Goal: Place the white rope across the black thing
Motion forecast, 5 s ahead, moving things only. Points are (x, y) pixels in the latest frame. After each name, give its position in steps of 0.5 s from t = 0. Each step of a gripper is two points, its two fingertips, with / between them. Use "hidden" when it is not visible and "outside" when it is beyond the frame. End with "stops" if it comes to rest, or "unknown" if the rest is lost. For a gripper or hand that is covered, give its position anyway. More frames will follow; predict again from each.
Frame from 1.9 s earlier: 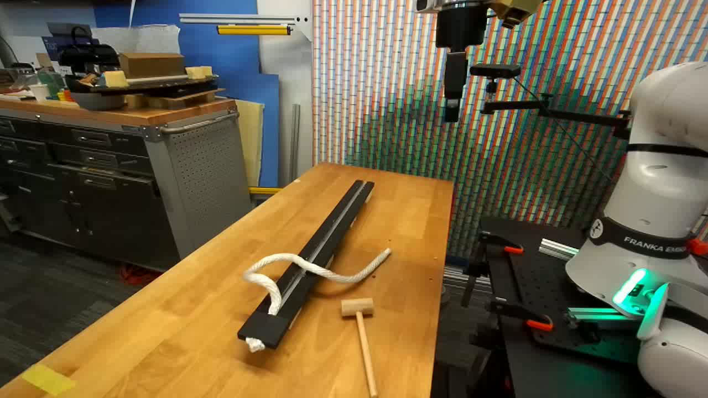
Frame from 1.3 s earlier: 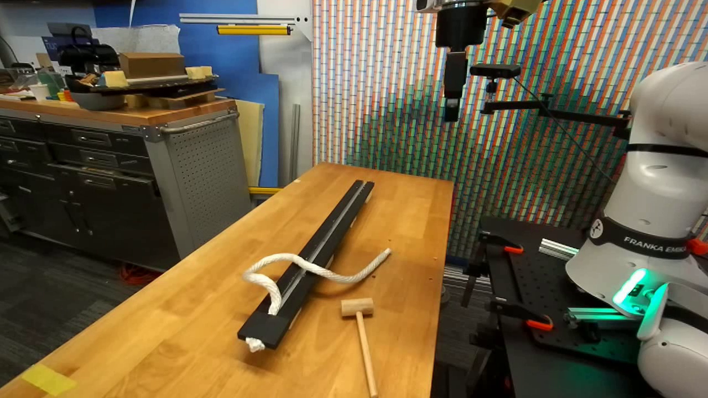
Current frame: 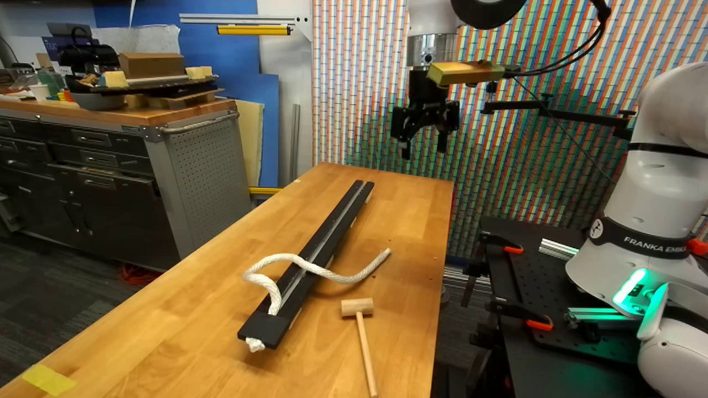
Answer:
gripper: (439, 152)/(407, 159) (434, 156)/(401, 164) (432, 162)/(397, 167) (418, 193)/(380, 194) (413, 227)/(374, 228) (401, 244)/(364, 243) (395, 255)/(360, 252) (397, 259)/(363, 256) (391, 265)/(371, 263) (383, 265)/(379, 264) (382, 261)/(378, 261)

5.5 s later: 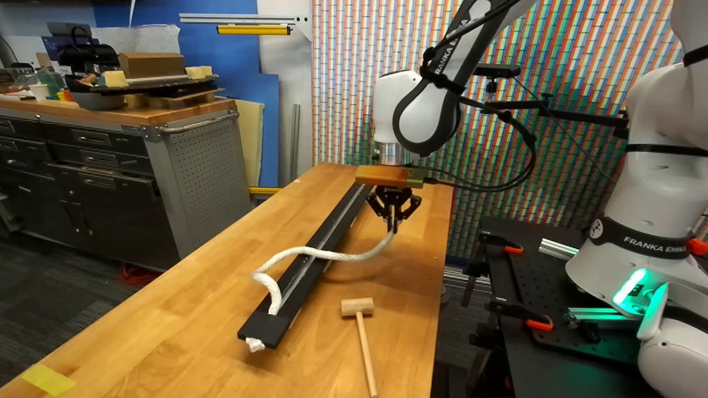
white rope: (310, 262) (313, 249) (318, 242) (323, 245) (322, 247) (320, 248) (318, 250) (316, 253) stops
gripper: (395, 232)/(391, 231) (396, 192)/(392, 191) (394, 165)/(391, 164) (390, 149)/(387, 148) (382, 154)/(379, 154) (373, 165)/(370, 165) (370, 179)/(366, 179) (367, 189)/(364, 188) (367, 188)/(364, 187) (362, 186)/(359, 186) (360, 186)/(357, 186)

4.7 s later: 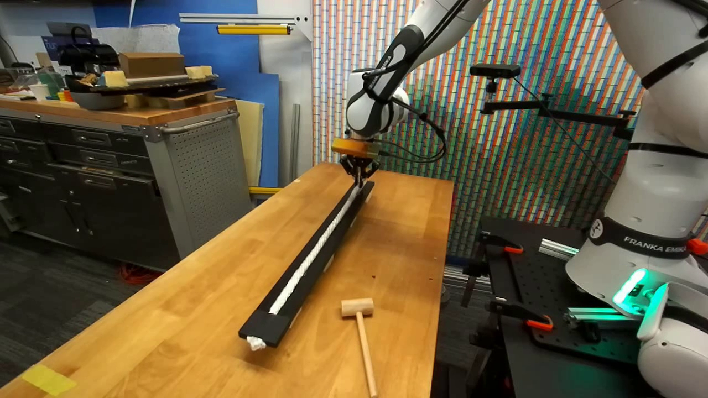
gripper: (361, 186)/(358, 186) (359, 186)/(356, 186) (358, 186)/(355, 186) (353, 188)/(350, 187) (356, 192)/(353, 192) (362, 192)/(359, 192) (362, 188)/(360, 187) (363, 188)/(358, 187) (372, 187)/(352, 182) (368, 191)/(342, 188) (362, 191)/(331, 197)

